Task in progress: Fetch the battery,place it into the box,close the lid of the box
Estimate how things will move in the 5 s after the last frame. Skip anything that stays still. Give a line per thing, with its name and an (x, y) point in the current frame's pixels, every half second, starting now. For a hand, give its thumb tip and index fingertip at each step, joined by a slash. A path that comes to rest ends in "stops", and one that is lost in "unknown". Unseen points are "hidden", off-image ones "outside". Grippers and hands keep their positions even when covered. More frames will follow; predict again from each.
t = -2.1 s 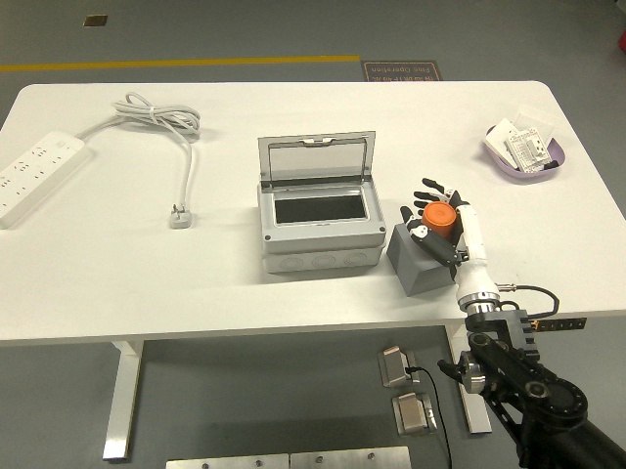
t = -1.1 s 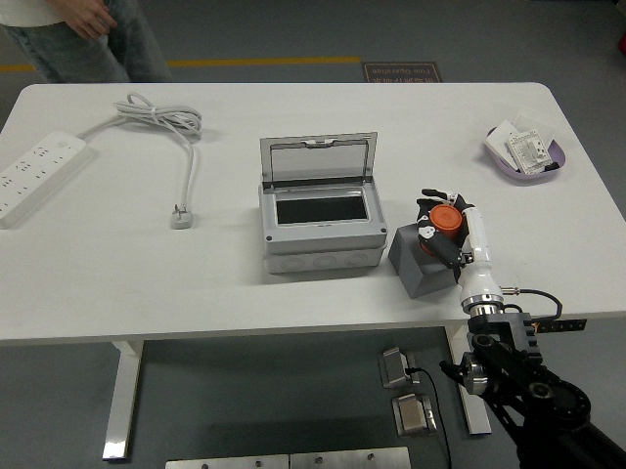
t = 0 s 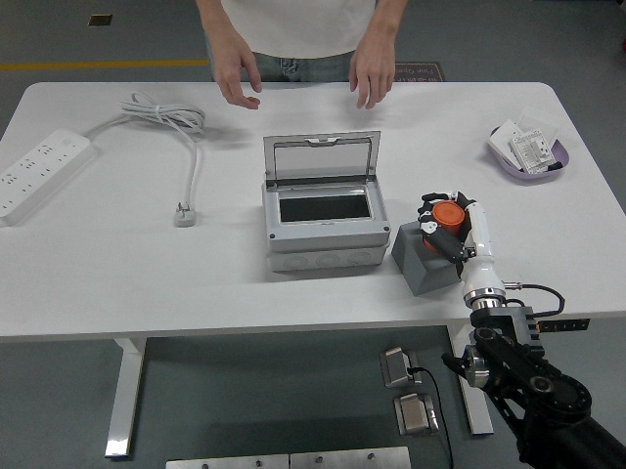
orange cylindrical battery: (444, 227) (450, 222) (444, 199) (398, 179) (363, 181) (349, 187) (343, 189) hidden hidden hidden hidden
black and white robot hand: (425, 204)/(423, 197) (432, 196)/(429, 187) (422, 174)/(418, 166) (373, 166)/(367, 160) (337, 179)/(332, 171) (324, 189)/(317, 180) (317, 191)/(310, 184) (300, 201)/(305, 181) (286, 188)/(299, 157) (305, 142)/(321, 113) (314, 142)/(333, 114)
human hand on the left: (258, 90)/(258, 103) (313, 153)/(298, 161) (305, 142)/(302, 170) stops
human hand on the right: (352, 90)/(359, 107) (322, 132)/(330, 157) (326, 135)/(334, 169) (327, 129)/(335, 170) stops

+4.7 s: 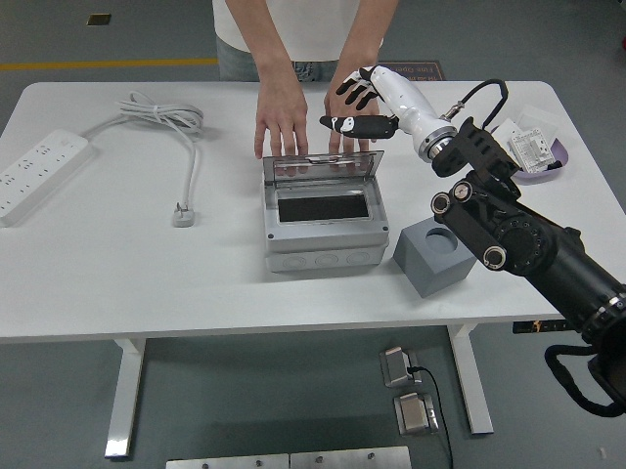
transparent hinged box lid: (323, 167) (323, 168) (324, 185) (325, 198) (325, 202) stops
black and white robot hand: (321, 120)/(337, 92) (309, 157)/(330, 128) (311, 186)/(325, 155) (314, 207)/(325, 175) (341, 199)/(354, 169) (406, 179)/(423, 155) (473, 184)/(493, 170) (465, 236)/(484, 224) (456, 246)/(492, 214) (457, 241)/(500, 199) (461, 224)/(504, 185)
human hand on the left: (303, 142)/(303, 171) (303, 142)/(303, 171) (303, 142)/(303, 171) (294, 120)/(291, 142) (202, 79)/(192, 88) (84, 66)/(71, 71) outside outside outside outside outside
human hand on the right: (328, 127)/(334, 168) (328, 125)/(334, 167) (328, 123)/(333, 163) (327, 126)/(333, 164) (202, 83)/(209, 108) (18, 6)/(20, 20) outside outside outside outside outside

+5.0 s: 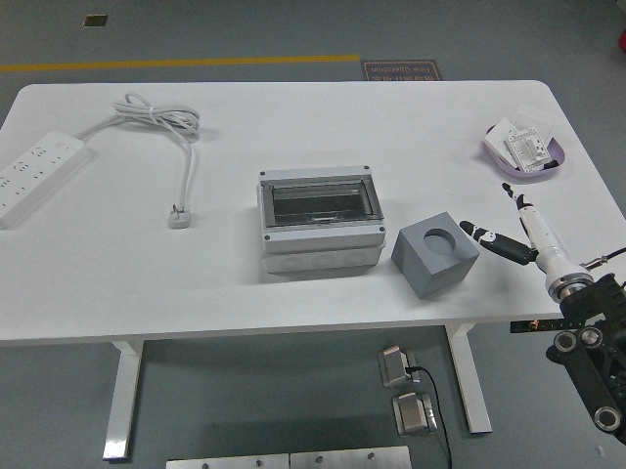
black and white robot hand: (461, 224)/(504, 185) (461, 206)/(501, 172) (493, 181)/(502, 161) (510, 171)/(481, 170) (504, 175)/(470, 178) (496, 180)/(463, 184) (493, 180)/(461, 186) (489, 181)/(458, 186) (496, 172)/(463, 176) (525, 150)/(500, 151) (530, 140)/(530, 132)

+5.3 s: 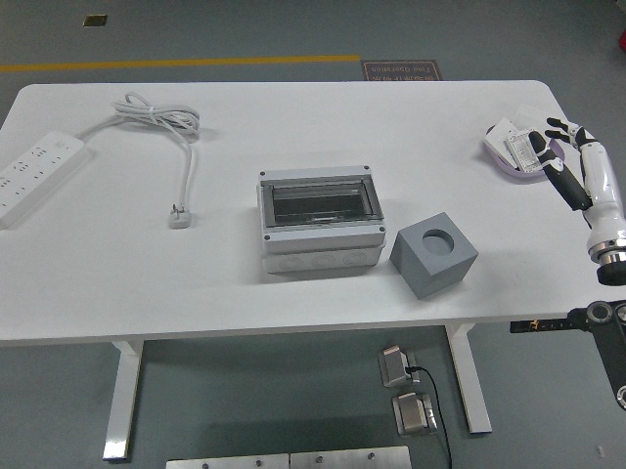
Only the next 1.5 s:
black and white robot hand: (533, 134)/(548, 120) (566, 112)/(546, 100) (591, 104)/(547, 97) (595, 100)/(543, 98)

